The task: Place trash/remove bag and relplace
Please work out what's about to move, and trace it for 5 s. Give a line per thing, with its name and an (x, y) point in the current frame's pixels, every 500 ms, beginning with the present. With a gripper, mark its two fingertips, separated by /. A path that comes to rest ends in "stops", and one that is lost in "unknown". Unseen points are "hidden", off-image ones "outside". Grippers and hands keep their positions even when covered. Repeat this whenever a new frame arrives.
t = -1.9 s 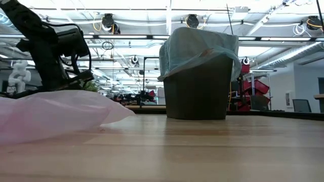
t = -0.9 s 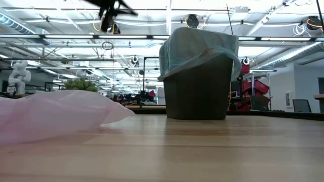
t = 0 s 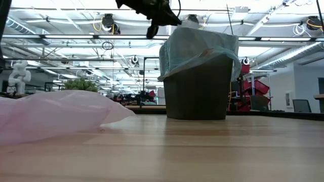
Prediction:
brown crumpled paper: hidden hidden hidden hidden hidden hidden hidden (116, 58) (156, 22) (191, 20) hidden
robot's left gripper: (180, 23)/(180, 22) (166, 18)/(168, 10) (112, 14)/(112, 14) (40, 54)/(40, 54) (11, 90)/(12, 90) (11, 104)/(16, 108) (45, 118)/(46, 118) (128, 48)/(128, 48) outside (194, 13)/(194, 13) (197, 36)/(197, 36)

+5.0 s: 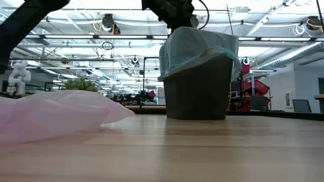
dark trash bin: (198, 76) (198, 76) (198, 75) (197, 75) (197, 75) (199, 74) (203, 73) (204, 69) (204, 68) (214, 65) (219, 65)
light blue trash bag: (198, 55) (198, 55) (198, 54) (198, 54) (198, 54) (200, 53) (205, 50) (206, 46) (207, 45) (217, 41) (221, 39)
robot's left gripper: (197, 36)/(197, 36) (196, 66)/(196, 66) (194, 76)/(194, 76) (196, 66)/(199, 63) (197, 35)/(200, 30) (169, 44)/(172, 43) (172, 54)/(172, 54) (163, 34)/(163, 34) (158, 42)/(158, 42) (168, 30)/(168, 30) (138, 29)/(138, 29)

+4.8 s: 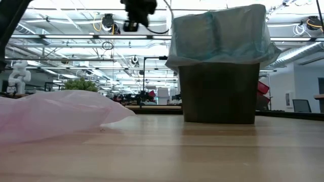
dark trash bin: (219, 65) (219, 65) (219, 65) (219, 65) (218, 65) (216, 64) (210, 64) (204, 64) (202, 65) (205, 66) (206, 67)
light blue trash bag: (221, 39) (221, 39) (221, 39) (221, 39) (220, 39) (218, 39) (213, 39) (207, 39) (204, 38) (204, 35) (195, 32)
robot's left gripper: (147, 24)/(147, 24) (141, 24)/(141, 24) (141, 29)/(141, 29) (144, 41)/(146, 34) (144, 41)/(146, 35) (144, 42)/(146, 35) (147, 39)/(148, 35) (147, 39)/(148, 35) (147, 40)/(148, 37) (149, 32)/(149, 32) (127, 19)/(127, 19)
robot's right gripper: outside outside outside (269, 28)/(282, 30) (274, 54)/(280, 54) (262, 35)/(262, 35) (266, 32)/(273, 32) (258, 57)/(270, 58) (253, 50)/(253, 50) (238, 12)/(238, 12) outside

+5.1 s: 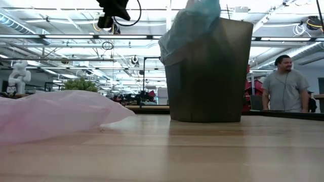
light blue trash bag: (192, 31) (189, 29) (187, 27) (186, 25) (186, 24) (185, 20) (187, 16) (186, 11) (171, 8) (151, 21) (132, 53)
robot's left gripper: (129, 18)/(129, 18) (123, 15)/(125, 8) (147, 38)/(150, 28) (150, 50)/(154, 41) (161, 50)/(164, 42) (156, 18)/(156, 18) outside outside outside outside outside
robot's right gripper: outside outside outside outside outside outside outside outside outside outside (164, 5)/(164, 5)

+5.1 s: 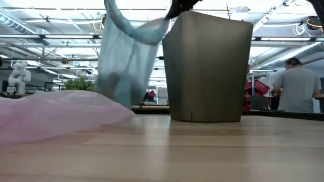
light blue trash bag: (129, 61) (133, 59) (129, 62) (129, 65) (133, 63) (128, 60) (132, 57) (127, 55) (137, 49) (145, 47) (93, 51)
robot's right gripper: (165, 17)/(165, 17) (168, 0)/(169, 2) outside outside outside (137, 5)/(137, 5) (139, 10)/(139, 10) (139, 11)/(139, 11) outside outside outside

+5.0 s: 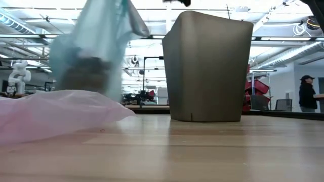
light blue trash bag: (93, 51) (95, 48) (110, 50) (125, 53) (140, 56) (135, 56) (139, 63) (140, 63) (147, 64) stops
robot's left gripper: outside outside outside outside outside outside outside outside (138, 8)/outside (143, 10)/(146, 3) (147, 6)/(147, 6)
robot's right gripper: outside (155, 12)/(159, 24) (152, 15)/(154, 19) (154, 8)/(154, 8) (156, 4)/(156, 4) (156, 4)/(156, 4) (156, 4)/(156, 4) (154, 1)/(154, 1) outside outside outside

